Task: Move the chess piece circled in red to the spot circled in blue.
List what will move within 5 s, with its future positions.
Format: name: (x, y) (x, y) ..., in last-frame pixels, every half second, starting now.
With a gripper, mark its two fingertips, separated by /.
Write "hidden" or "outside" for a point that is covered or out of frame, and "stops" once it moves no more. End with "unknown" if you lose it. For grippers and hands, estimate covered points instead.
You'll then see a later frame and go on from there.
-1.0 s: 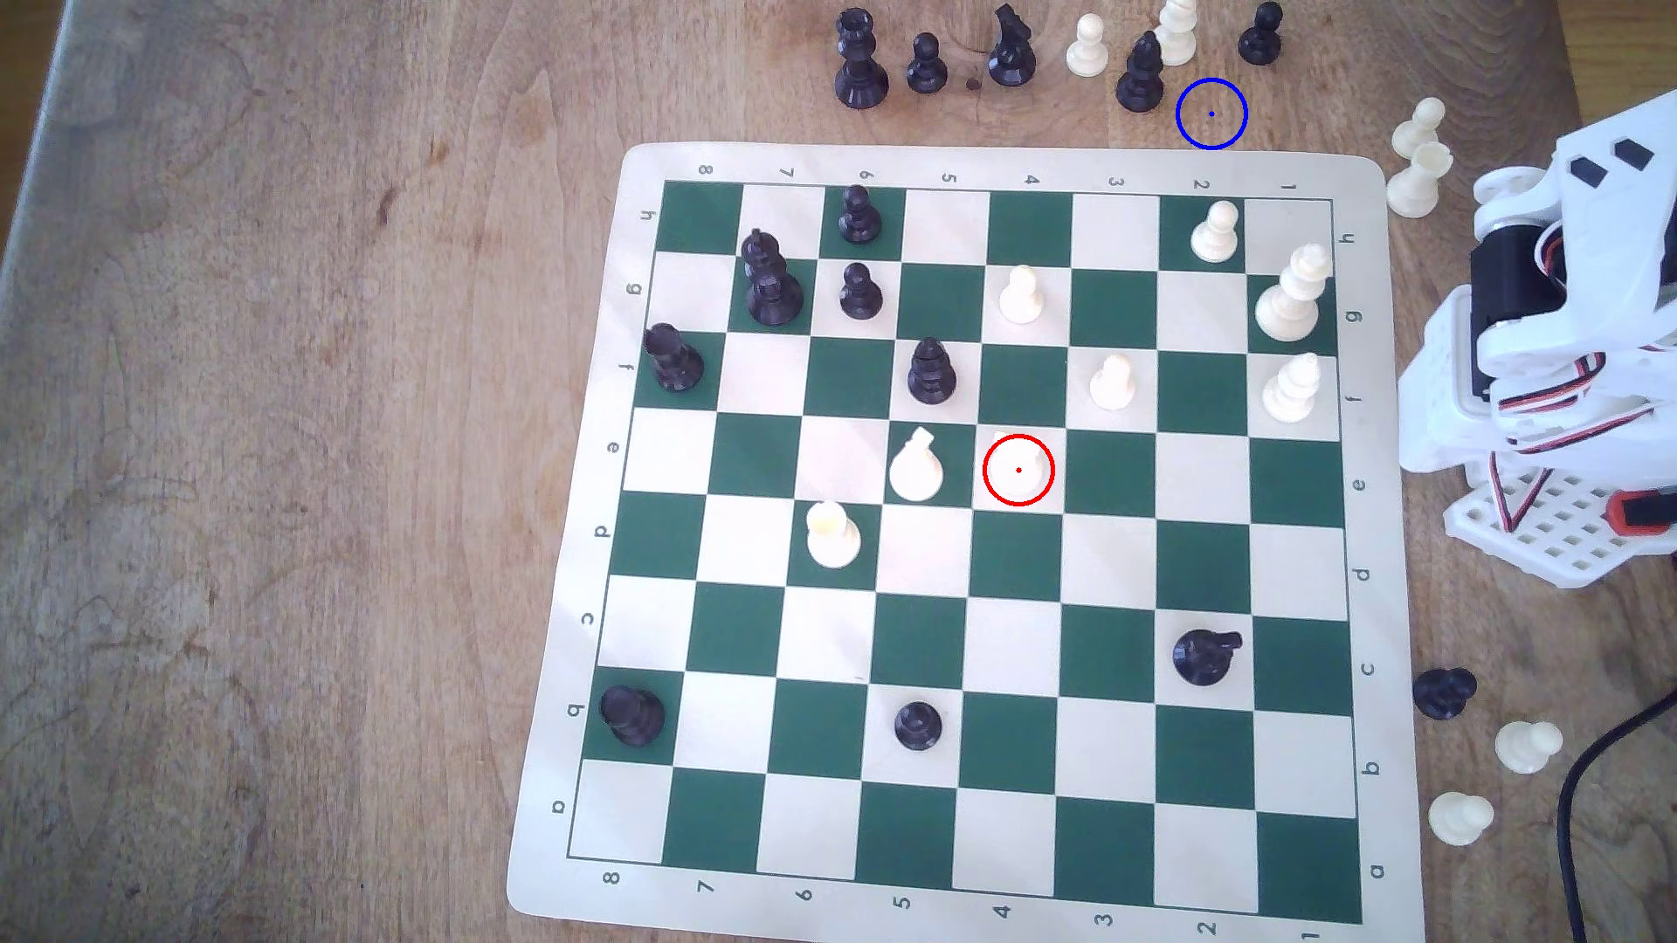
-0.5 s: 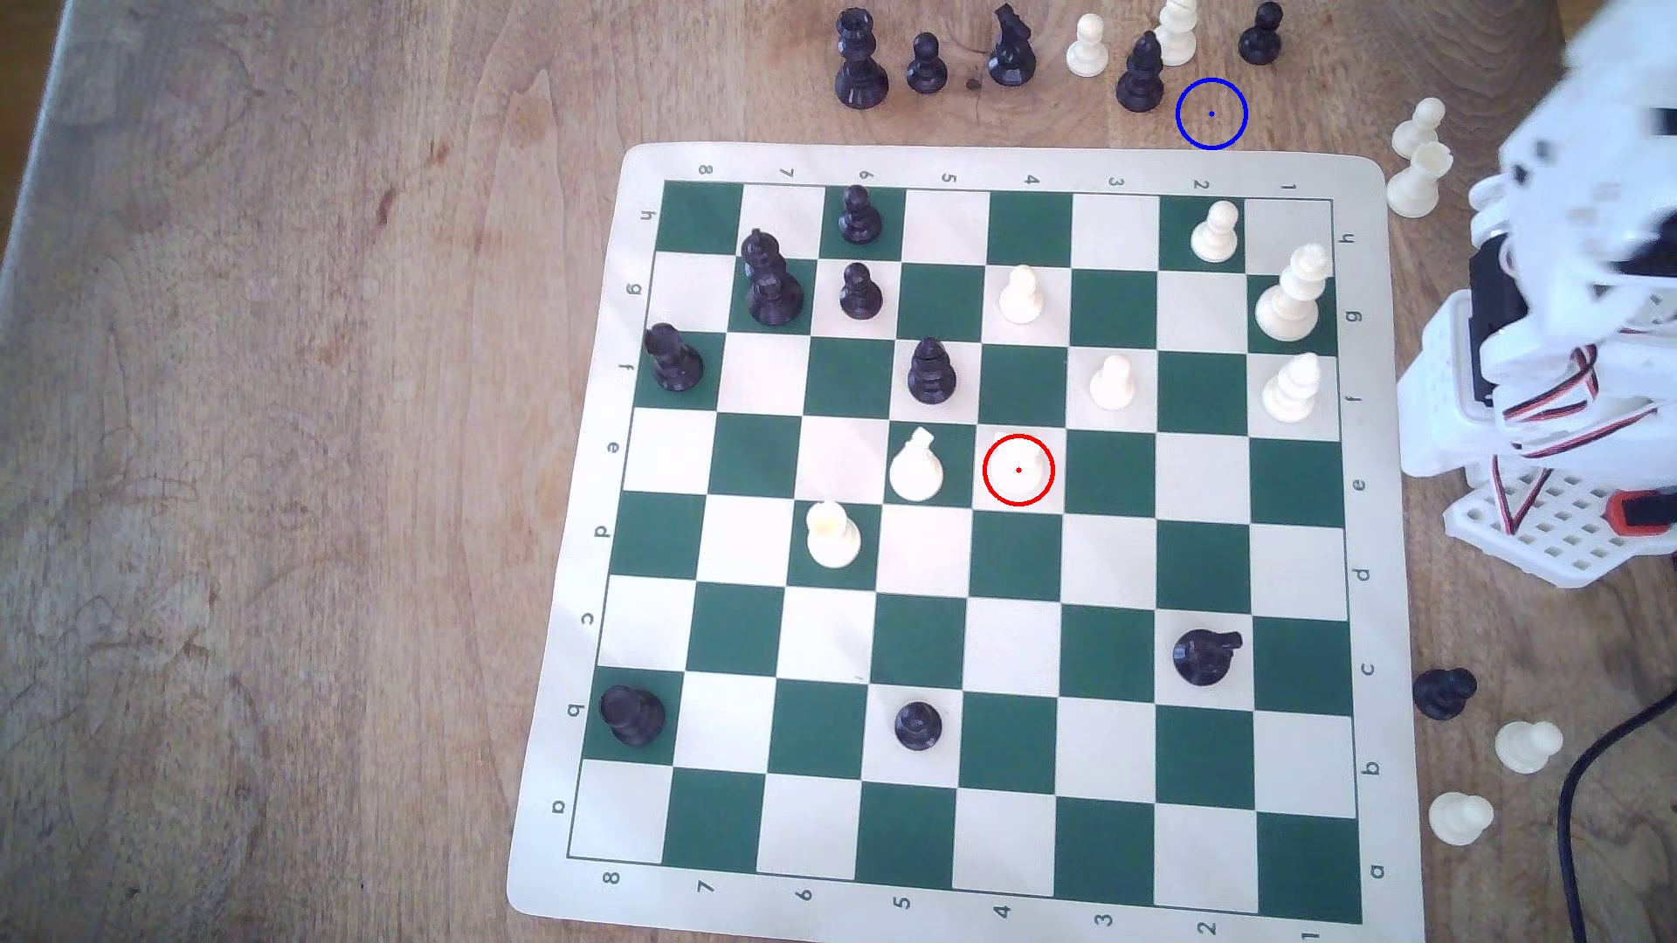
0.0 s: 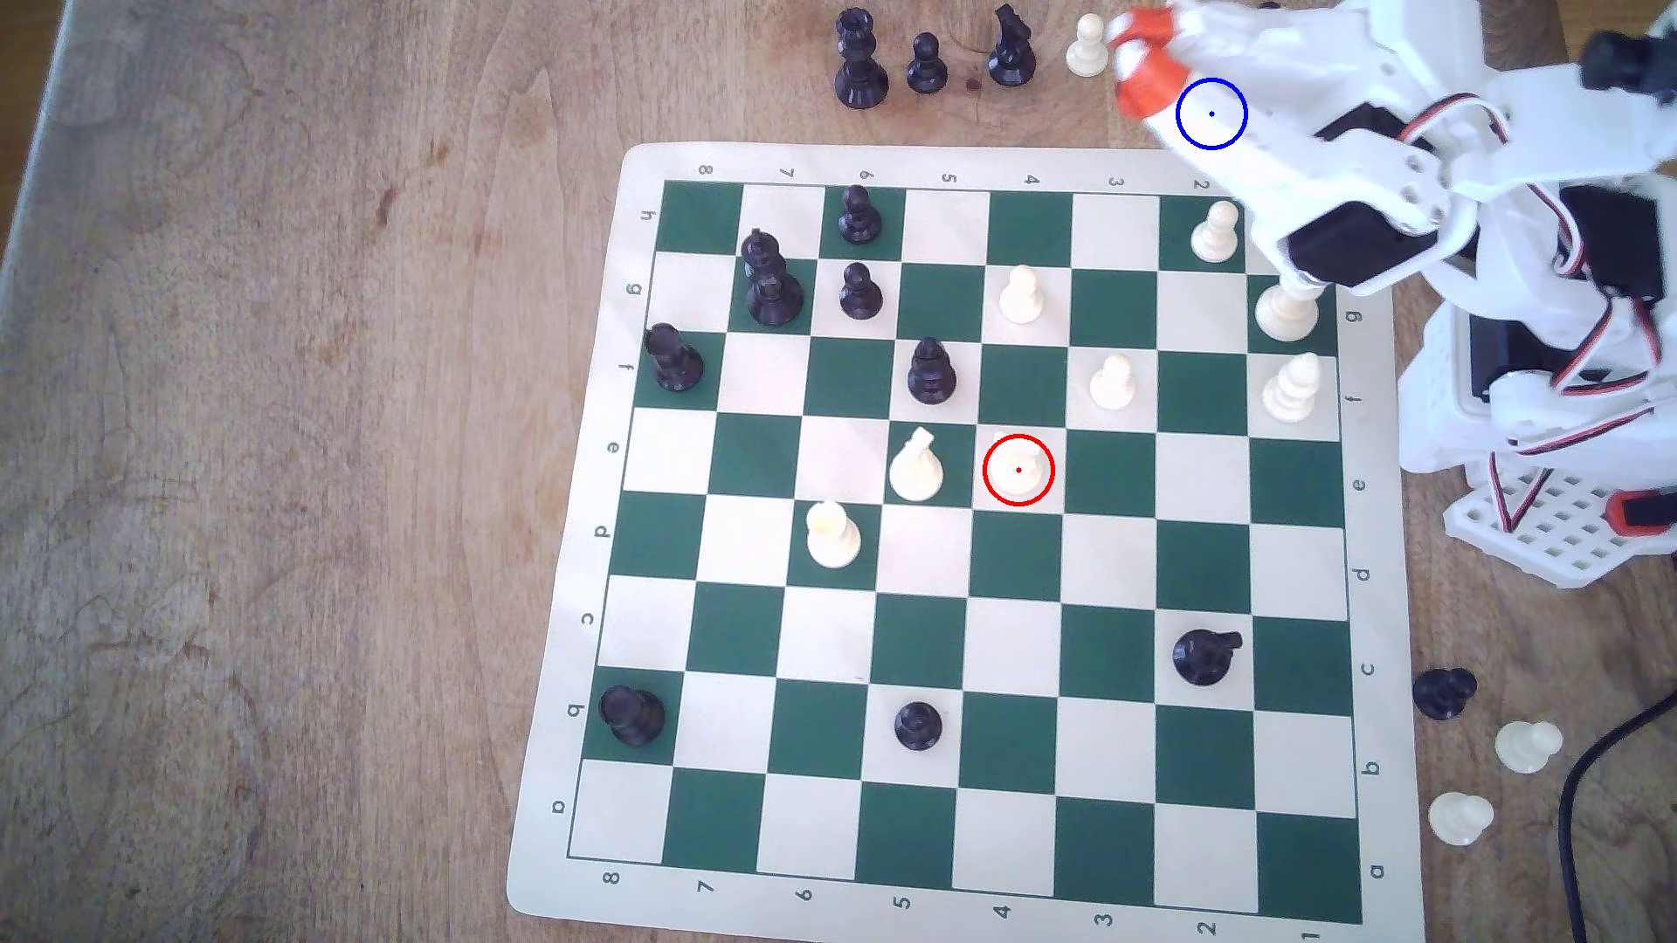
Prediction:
white pawn: (1019, 466) (1019, 466) (1019, 466) (1019, 466) (1019, 466) (1019, 466) (1019, 466) (1019, 466) (1036, 324) (1130, 139) (1197, 85)
gripper: (1089, 98)/(1089, 95) (1055, 260)/(1055, 259) (1079, 418)/(1075, 376) (1030, 443)/(1029, 398) (1002, 439)/(1002, 398) (1004, 465)/(1003, 429) (1005, 488)/(1005, 458) (1007, 493)/(1007, 486) (1025, 365)/(1026, 358) (1118, 117)/(1122, 111) (1183, 63)/(1188, 59)

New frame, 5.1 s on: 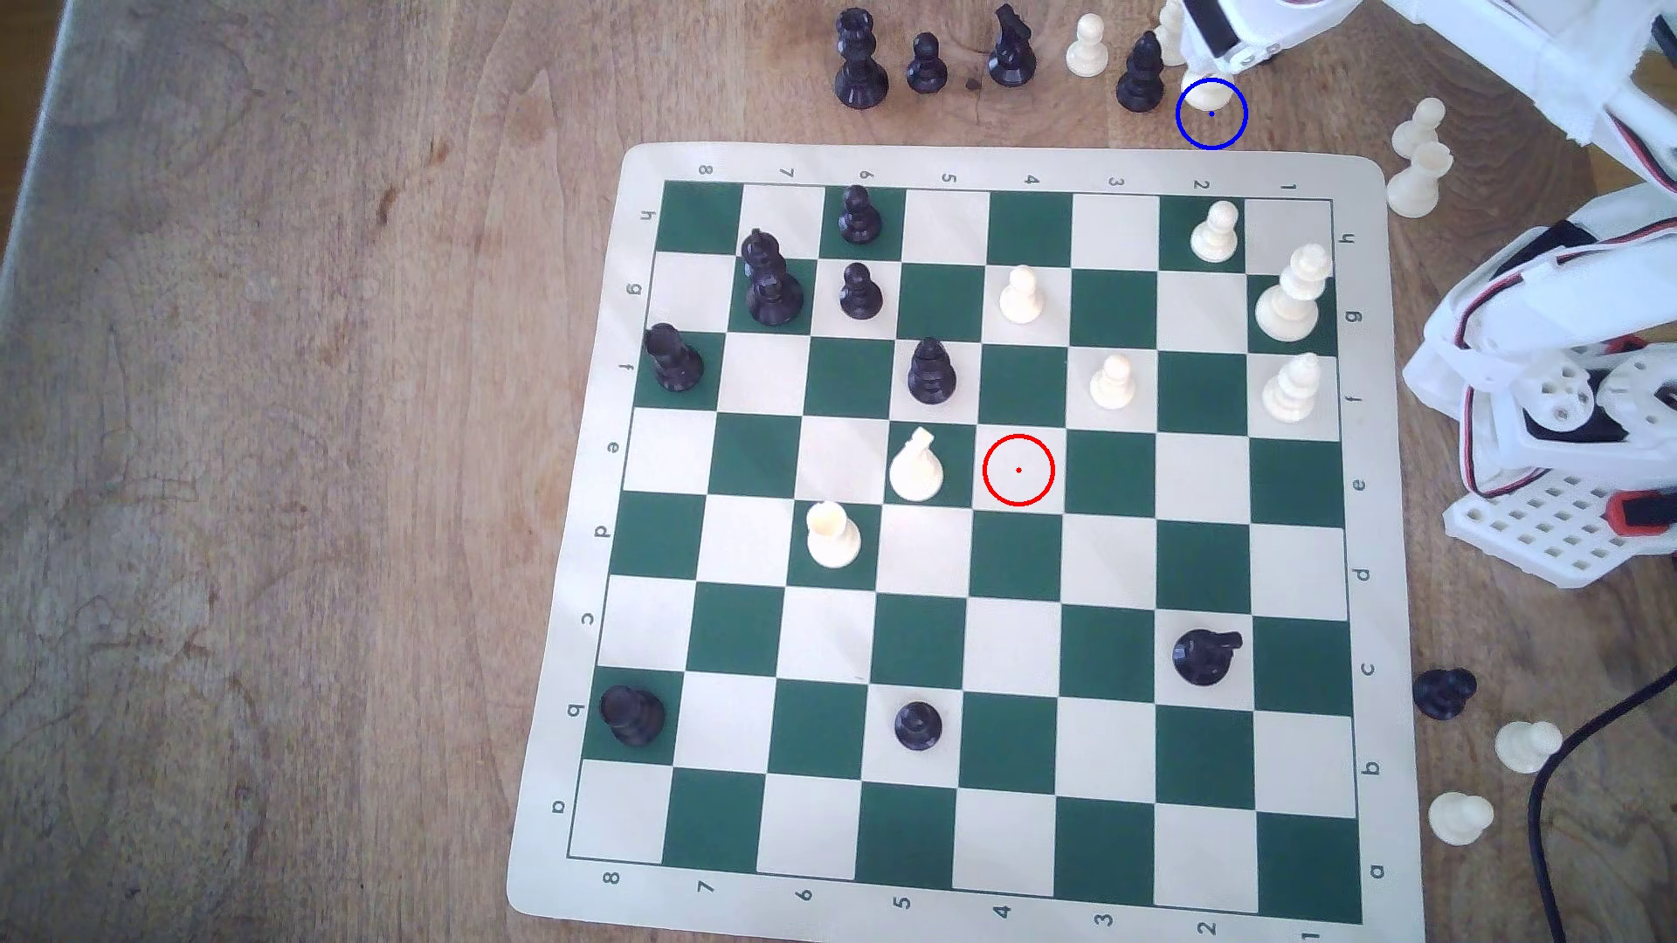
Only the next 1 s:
gripper: (1183, 68)/(1188, 64) (1184, 92)/(1189, 89) (1175, 104)/(1182, 99)

